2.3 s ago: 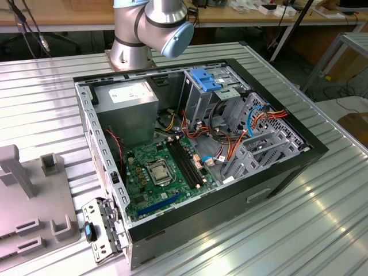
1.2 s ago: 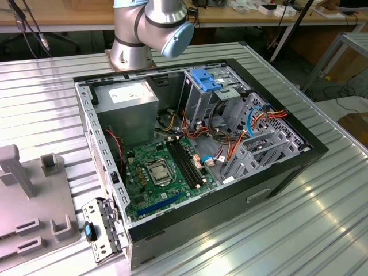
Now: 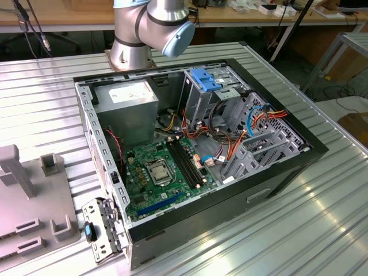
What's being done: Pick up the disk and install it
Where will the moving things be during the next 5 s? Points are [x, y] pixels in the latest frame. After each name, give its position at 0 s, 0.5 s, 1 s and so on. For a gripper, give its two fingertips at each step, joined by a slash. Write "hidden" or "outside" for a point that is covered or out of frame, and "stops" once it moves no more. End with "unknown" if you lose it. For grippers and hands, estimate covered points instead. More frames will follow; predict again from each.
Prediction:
hard disk in blue caddy: hidden hidden [5, 57] [7, 51] [11, 45] [14, 43] [19, 40] [24, 38] [28, 37] [34, 35] [41, 35]
gripper: outside outside outside outside outside outside outside outside outside outside outside/[6, 1]

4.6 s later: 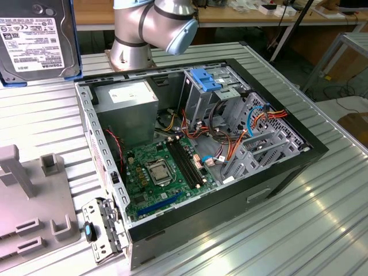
hard disk in blue caddy: [35, 35] [42, 34] [50, 34] [60, 33] [72, 33] [85, 32] [95, 32] [104, 32] [114, 32] [123, 32] [132, 32]
gripper: outside outside/[8, 1] outside/[22, 1] outside/[33, 2] outside/[48, 2] outside/[66, 3] outside/[76, 4] outside/[87, 4] outside/[99, 5] outside/[110, 5] outside/[118, 6]

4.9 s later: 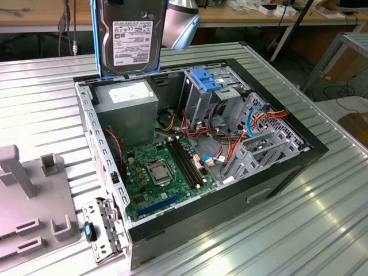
hard disk in blue caddy: [130, 32] [139, 33] [147, 35] [156, 36] [163, 36] [170, 37] [176, 38] [181, 39] stops
gripper: outside/[116, 5] outside/[126, 7] [128, 1]/[134, 9] [137, 3]/[143, 11] [145, 5]/[152, 13] [152, 6]/[160, 15] [160, 8]/[167, 16] [168, 9]/[176, 17] stops

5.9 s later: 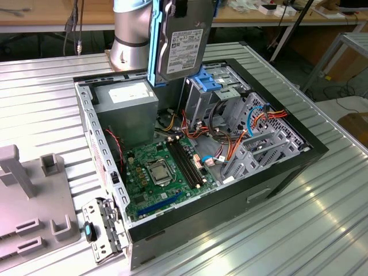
hard disk in blue caddy: [183, 39] [183, 39] [182, 39] [183, 39] [185, 40] [185, 41] [186, 42] [186, 42] [189, 44] [196, 51] [205, 57]
gripper: [169, 9]/[179, 17] [169, 9]/[180, 17] [169, 9]/[180, 17] [169, 9]/[180, 17] [171, 10]/[181, 18] [171, 11]/[180, 19] [171, 11]/[179, 19] [171, 11]/[179, 19] [174, 14]/[182, 22] [182, 21]/[190, 30] [190, 28]/[198, 37]

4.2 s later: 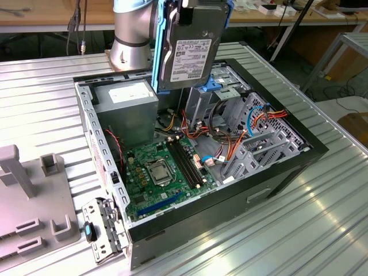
hard disk in blue caddy: [191, 47] [199, 54] [211, 57] [225, 57] [231, 63] [239, 70] [246, 73] [252, 78] [259, 82] [269, 88] [279, 94]
gripper: [176, 16]/[184, 24] [185, 25]/[194, 34] [195, 29]/[204, 38] [213, 28]/[222, 37] [221, 34]/[230, 43] [228, 42]/[238, 51] [237, 47]/[247, 57] [245, 48]/[255, 57] [252, 55]/[263, 65] [267, 65]/[279, 77] [280, 67]/[292, 78]

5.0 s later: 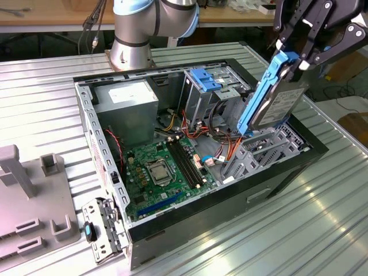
hard disk in blue caddy: [279, 94] [283, 97] [285, 100] [286, 103] [285, 106] [284, 107] [283, 109] [283, 110] [282, 112] [281, 113] [280, 115]
gripper: [280, 67]/[292, 78] [282, 70]/[294, 80] [286, 74]/[298, 84] [287, 76]/[299, 87] [286, 80]/[298, 90] [285, 83]/[296, 94] [284, 83]/[295, 94] [284, 85]/[295, 95] [283, 87]/[294, 97] [281, 90]/[291, 101] [281, 91]/[291, 101]

